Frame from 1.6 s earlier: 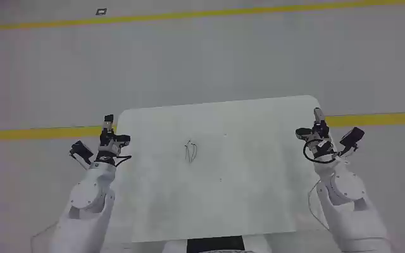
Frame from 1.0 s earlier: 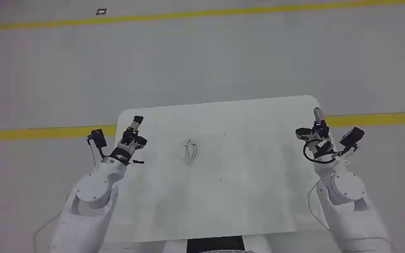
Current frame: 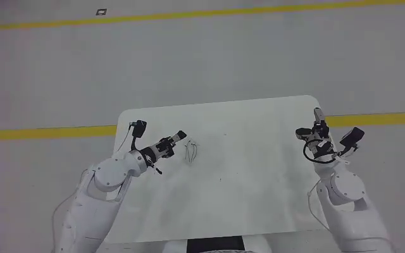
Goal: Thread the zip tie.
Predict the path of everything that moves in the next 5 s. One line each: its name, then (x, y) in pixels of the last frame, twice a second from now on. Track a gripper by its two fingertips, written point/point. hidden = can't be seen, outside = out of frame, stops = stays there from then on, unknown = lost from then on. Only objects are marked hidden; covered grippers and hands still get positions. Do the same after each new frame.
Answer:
robot's left gripper: (169, 148)/(183, 133) (175, 152)/(198, 141) (168, 144)/(198, 143) (165, 147)/(197, 149) (175, 143)/(207, 148) (178, 146)/(209, 151) (177, 148)/(208, 152) (175, 147)/(206, 150) (176, 148)/(202, 151) (182, 150)/(196, 152) (185, 151)/(194, 152)

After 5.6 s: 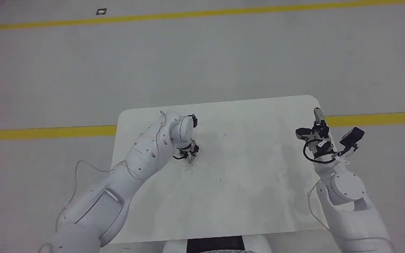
robot's left gripper: (186, 152)/(194, 153) (188, 152)/(194, 153) (188, 152)/(194, 153) (189, 152)/(194, 153) (192, 152)/(192, 152) (193, 148)/(193, 148) (190, 147)/(190, 147) (188, 151)/(189, 151) (187, 146)/(187, 146) (185, 152)/(186, 152) (185, 152)/(186, 152)

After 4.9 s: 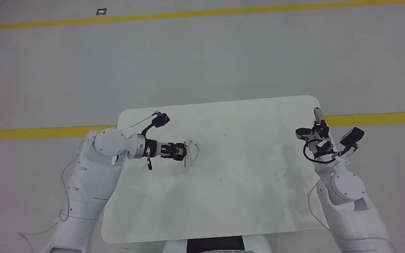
black zip tie: (185, 154) (185, 154) (183, 156) (180, 158) (169, 155) (163, 152) stops
robot's left gripper: (185, 152)/(186, 152) (185, 152)/(186, 152) (185, 159)/(185, 159) (181, 158)/(181, 158) (168, 152)/(168, 152) (163, 150)/(163, 150) stops
robot's right gripper: (319, 107)/(301, 130) (319, 107)/(301, 130) (319, 107)/(301, 130) (319, 107)/(301, 130) (319, 107)/(301, 130) (319, 107)/(301, 130) (277, 106)/(272, 130) (274, 106)/(270, 130) (261, 96)/(261, 121) (235, 93)/(244, 115) (205, 103)/(218, 119)

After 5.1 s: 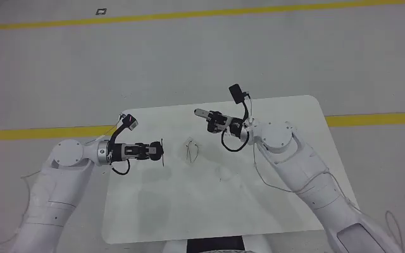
black zip tie: (163, 152) (160, 154) (160, 157) (162, 159) (171, 155) (173, 152) (174, 150) stops
robot's left gripper: (163, 150)/(163, 150) (163, 153)/(163, 152) (161, 157)/(161, 157) (163, 158)/(163, 158) (172, 153)/(172, 153) (178, 149)/(178, 149) (176, 146)/(176, 146) stops
robot's right gripper: (196, 110)/(210, 124) (194, 114)/(204, 130) (182, 123)/(194, 137) (182, 120)/(192, 136) (188, 110)/(191, 130) (189, 111)/(192, 132) (188, 114)/(190, 136) (184, 117)/(187, 137) (178, 127)/(181, 138) (176, 130)/(178, 138) (175, 131)/(177, 136)

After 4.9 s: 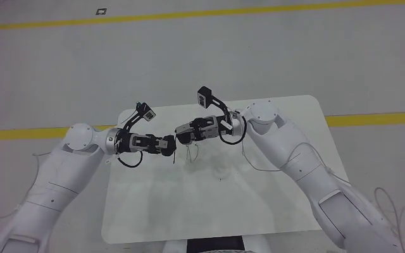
black zip tie: (175, 148) (175, 148) (175, 148) (175, 147) (175, 146) (178, 134) (178, 127) (181, 115) (182, 115) (180, 120) (178, 126)
robot's left gripper: (176, 146)/(176, 146) (176, 146)/(176, 146) (176, 146)/(176, 146) (176, 146)/(176, 146) (177, 147)/(174, 144) (174, 149)/(165, 141) (176, 136)/(160, 126) (171, 135)/(160, 125) (175, 135)/(159, 122) (177, 133)/(161, 119) (183, 135)/(169, 120)
robot's right gripper: (175, 131)/(177, 136) (174, 134)/(177, 138) (174, 136)/(174, 136) (174, 135)/(174, 135) (174, 134)/(174, 134) (179, 121)/(179, 121) (183, 112)/(183, 112) (185, 104)/(185, 104) (189, 105)/(189, 106) (188, 109)/(188, 110) (186, 117)/(186, 117)

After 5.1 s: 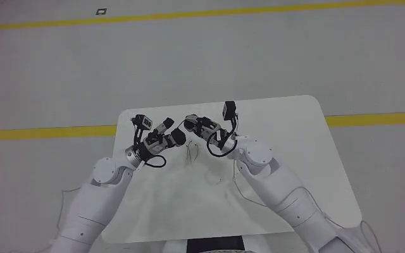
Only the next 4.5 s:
black zip tie: (178, 127) (178, 128) (179, 129) (179, 130) (178, 130) (177, 130) (173, 134) (168, 138) (164, 142) (163, 144)
robot's left gripper: (184, 135)/(170, 121) (183, 136)/(170, 121) (184, 134)/(177, 124) (184, 130)/(181, 126) (183, 130)/(181, 127) (183, 129)/(183, 128) (178, 131)/(178, 131) (174, 134)/(173, 134) (165, 143)/(165, 143) (165, 144)/(164, 143)
robot's right gripper: (186, 117)/(186, 117) (187, 118)/(187, 119) (188, 120)/(188, 120) (189, 121)/(189, 121) (188, 123)/(188, 124) (187, 124)/(187, 124) (187, 118)/(190, 134) (187, 118)/(191, 142) (187, 120)/(187, 147) (181, 118)/(181, 147)

